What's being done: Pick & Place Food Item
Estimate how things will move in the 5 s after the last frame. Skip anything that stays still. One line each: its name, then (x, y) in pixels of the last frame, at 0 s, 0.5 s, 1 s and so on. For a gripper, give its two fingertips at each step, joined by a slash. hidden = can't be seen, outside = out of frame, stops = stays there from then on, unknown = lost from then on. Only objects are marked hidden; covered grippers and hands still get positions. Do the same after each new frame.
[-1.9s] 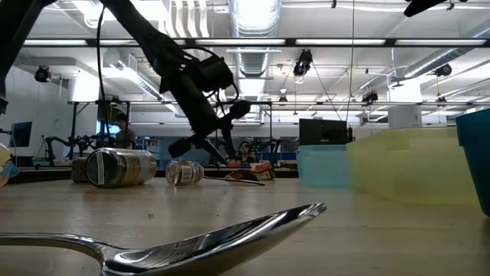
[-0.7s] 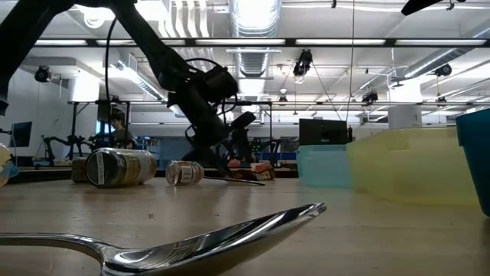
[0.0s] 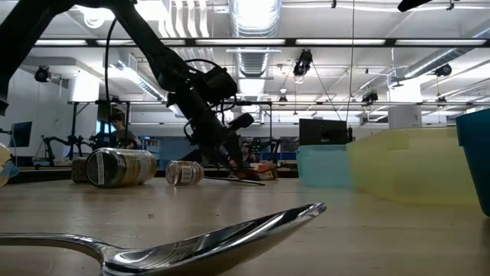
orange snack pouch: (255, 171) (275, 169) (251, 151) (287, 83) (277, 44) (270, 28) (262, 30) (273, 26) (254, 30) (270, 32) (287, 50)
robot's left gripper: (235, 172)/(241, 167) (252, 158)/(253, 158) (261, 117)/(261, 117) (257, 47)/(257, 47) (250, 7)/(250, 7) outside outside outside outside outside (258, 15)/outside
robot's right gripper: outside/(400, 8) outside/(398, 10) (381, 4)/(383, 14) outside outside/(318, 1) outside/(292, 7) outside/(265, 6) outside/(254, 11) outside (263, 5)/(263, 5) (282, 19)/(282, 19)

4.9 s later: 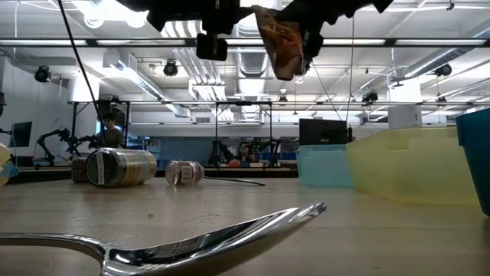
orange snack pouch: (282, 44) (309, 77) (336, 110) (326, 122) (320, 136) (320, 141) (321, 142) (319, 145) (317, 153) stops
robot's left gripper: (258, 8)/outside (247, 21)/outside (240, 19)/outside (239, 22)/outside (239, 12)/outside stops
robot's right gripper: (277, 18)/(277, 18) (309, 44)/(309, 44) (332, 88)/(332, 88) (322, 102)/(322, 102) (316, 114)/(316, 114) (317, 116)/(317, 116) (320, 118)/(320, 118) (309, 120)/(309, 120) (306, 134)/(306, 134) (306, 133)/(306, 133) (300, 135)/(300, 136)

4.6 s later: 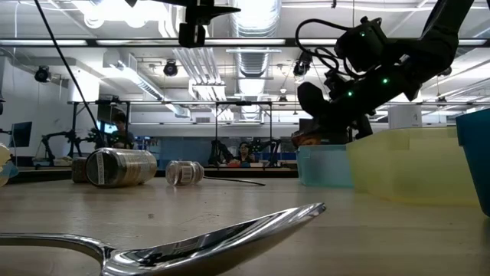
robot's left gripper: (240, 9)/outside (240, 9)/outside (240, 9)/outside (239, 9)/outside (217, 26)/(222, 3) (172, 58)/(181, 41) (104, 69)/(106, 53) (47, 71)/(17, 48) (24, 134)/outside (18, 164)/outside (14, 149)/outside
robot's right gripper: (305, 133)/(305, 134) (298, 136)/(299, 136) (291, 129)/(303, 136) (302, 110)/(315, 119) (295, 64)/(303, 72) (275, 36)/(278, 49) (263, 43)/(265, 55) outside/(272, 25) outside/(286, 4) outside/(292, 12) outside/(292, 11)

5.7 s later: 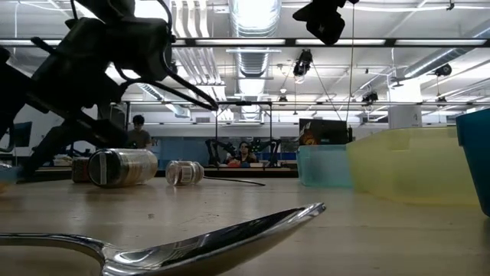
blue and white food packet: (2, 177) (2, 179) (2, 181) (2, 182) (2, 181) (2, 180) (2, 178) (2, 175) (2, 173) (4, 152) (18, 118)
large spice jar with gold label: (123, 167) (124, 161) (124, 155) (124, 150) (126, 150) stops
robot's left gripper: (15, 179)/outside outside outside outside (9, 142)/(8, 142) (32, 154)/outside (7, 163)/outside outside outside outside outside
robot's right gripper: outside/(295, 16) outside/(297, 12) outside/(298, 11) outside/(298, 11) outside/(297, 12) outside/(299, 11) outside/(303, 16) outside/(301, 11) outside/(300, 12) outside/(301, 11) outside

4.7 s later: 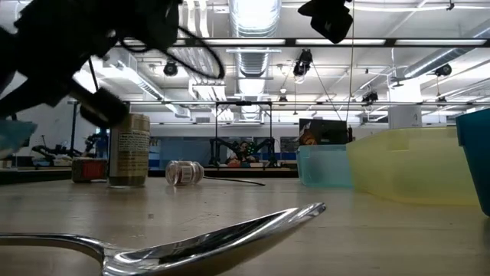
blue and white food packet: (5, 138) (28, 105) (112, 77) (196, 49) (234, 35) (240, 30) (239, 25) (239, 24) (239, 26) (252, 50) hidden
robot's left gripper: outside (29, 85)/(28, 85) (176, 34)/(176, 34) (214, 25)/(214, 25) (215, 19)/(215, 19) (224, 6)/(224, 6) (223, 3)/(223, 3) (223, 3)/(223, 3) (223, 4)/(223, 3) (225, 9)/outside (228, 7)/outside
robot's right gripper: outside/(301, 10) outside outside outside outside/(248, 17) outside/(234, 26) (226, 1)/(235, 31) (218, 1)/(224, 25) (222, 9)/(222, 9) outside outside

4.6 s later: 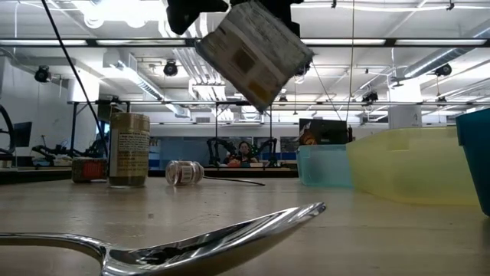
robot's left gripper: (227, 9)/outside (227, 5)/outside (216, 8)/outside (217, 12)/outside (216, 12)/outside (209, 20)/outside (207, 25)/outside (207, 26)/outside (204, 30)/outside (182, 52)/(181, 20) (143, 81)/(138, 61)
robot's right gripper: (233, 2)/(233, 2) outside outside outside outside outside outside outside outside outside outside

